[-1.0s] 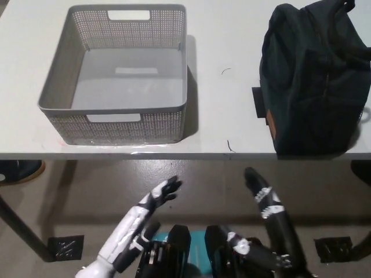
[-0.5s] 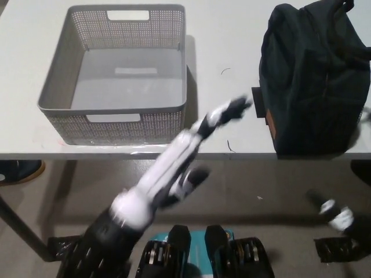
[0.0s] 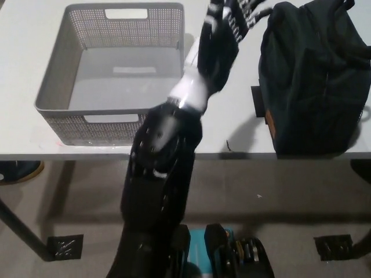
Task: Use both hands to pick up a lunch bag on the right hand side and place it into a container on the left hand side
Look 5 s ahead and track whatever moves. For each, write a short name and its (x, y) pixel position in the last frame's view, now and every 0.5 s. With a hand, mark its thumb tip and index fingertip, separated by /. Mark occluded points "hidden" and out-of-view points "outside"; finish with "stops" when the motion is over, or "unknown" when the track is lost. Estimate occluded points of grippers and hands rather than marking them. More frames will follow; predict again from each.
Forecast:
dark lunch bag: (316, 78) (316, 78) (316, 78) (316, 78) (316, 78) (316, 78) (306, 78) (278, 73) (266, 70) (278, 56) (308, 57)
left robot hand: (219, 0)/(249, 0) (220, 0)/(246, 0) (225, 0)/(248, 8) (250, 6)/(262, 17) (270, 22)/(274, 35) (266, 42)/(270, 51) (258, 70)/(263, 69) (239, 74)/(246, 70) (230, 70)/(237, 65) (241, 49)/(248, 45) (274, 42)/(280, 37)
right robot hand: outside outside outside outside (364, 38)/(354, 5) (356, 38)/(350, 14) (351, 48)/(346, 32) (318, 57)/(315, 34) (304, 55)/(303, 33) (315, 23)/(320, 6) (346, 16)/(348, 0)

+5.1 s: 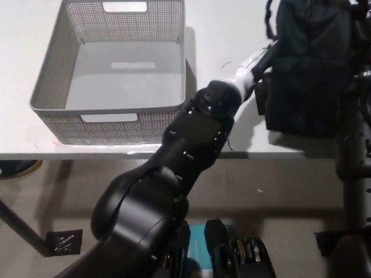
dark lunch bag: (312, 58) (307, 24) (254, 5) (178, 2) (118, 18) (106, 53) (107, 50) (109, 50) (118, 49) stops
left robot hand: (279, 42)/(285, 37) (292, 0)/(299, 0) outside outside outside (54, 22)/(46, 6) (62, 36)/(69, 30) outside outside (24, 161)/(55, 116) (70, 226)/(96, 180)
right robot hand: (350, 16)/(352, 0) outside outside outside outside (128, 10)/(138, 0) (179, 42)/(185, 7) (259, 64)/(269, 31) (253, 100)/(279, 56) (260, 161)/(299, 115) (261, 212)/(290, 160)

